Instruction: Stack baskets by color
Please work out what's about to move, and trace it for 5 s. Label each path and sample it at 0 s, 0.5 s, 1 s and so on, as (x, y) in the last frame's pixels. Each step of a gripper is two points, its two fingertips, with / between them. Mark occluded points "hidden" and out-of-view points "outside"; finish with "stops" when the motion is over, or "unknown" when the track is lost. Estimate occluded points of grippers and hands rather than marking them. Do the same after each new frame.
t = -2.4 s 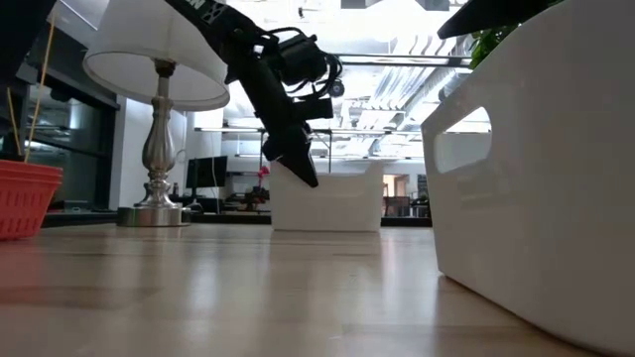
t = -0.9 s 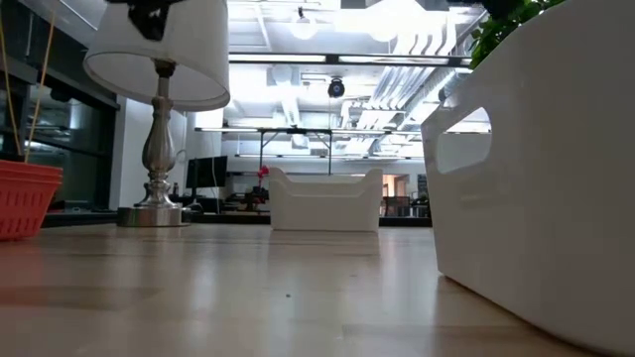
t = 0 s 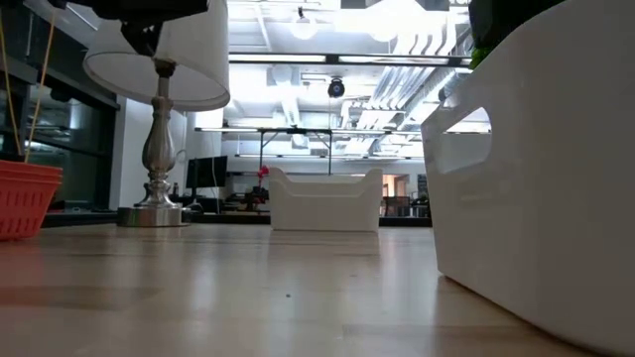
white plastic basket: (566, 178) (560, 176) (394, 89) (327, 81) (323, 124) (327, 152) (330, 165) (330, 172) stops
robot's left gripper: (208, 3)/(208, 3) outside outside outside outside (207, 6)/(207, 6) stops
robot's right gripper: (617, 168)/(561, 180) (604, 213)/(582, 213) (380, 40)/(380, 40) (338, 53)/(338, 53) (321, 97)/(321, 97) (333, 117)/(333, 117) (333, 122)/(333, 122) (334, 122)/(336, 119) (346, 100)/(346, 105) (332, 164)/(332, 159) (337, 176)/(338, 169)

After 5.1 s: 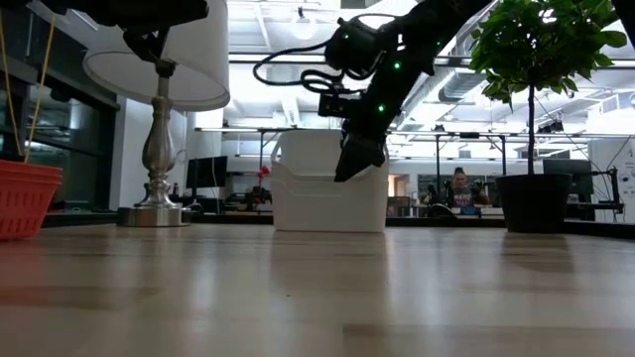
white plastic basket: (330, 172) (330, 172) (326, 169) (318, 164) (316, 173) (317, 184) stops
white plastic basket: (329, 195) (329, 195) (327, 195) (318, 195) stops
white plastic basket: (329, 208) (329, 208) (327, 208) (318, 208) stops
robot's left gripper: (208, 10)/(207, 10) (208, 10)/(207, 10) (208, 10)/(207, 10) (207, 10)/(207, 10) (208, 10)/(207, 10) (207, 10)/(207, 10) (221, 24)/(221, 24) (234, 58)/(234, 58) (184, 73)/(184, 73) (168, 88)/(168, 88) (164, 100)/(164, 100)
robot's right gripper: (337, 182)/(338, 174) (340, 186)/(340, 184) (335, 167)/(335, 167) (329, 151)/(329, 151) (330, 160)/(330, 160) (328, 162)/(329, 163) (401, 136)/(397, 140) (402, 84)/(401, 84) (454, 38)/(454, 38) (497, 29)/(497, 29) (518, 55)/(518, 55)

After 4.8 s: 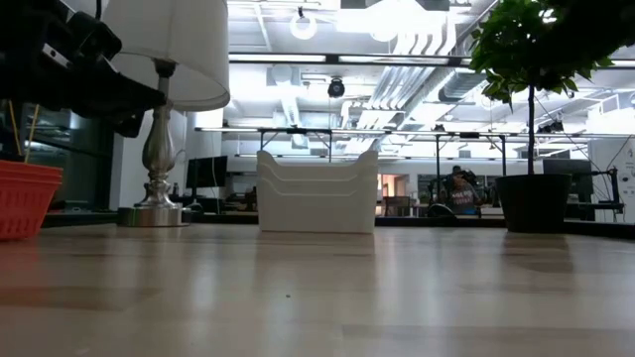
robot's left gripper: (164, 100)/(164, 100) (164, 100)/(164, 100) (164, 99)/(164, 99) (153, 75)/(153, 75) (149, 69)/(149, 69) stops
robot's right gripper: (511, 58)/(511, 58) (521, 38)/(521, 38) (507, 80)/(507, 80) (507, 98)/(507, 98) (509, 108)/(509, 108) stops

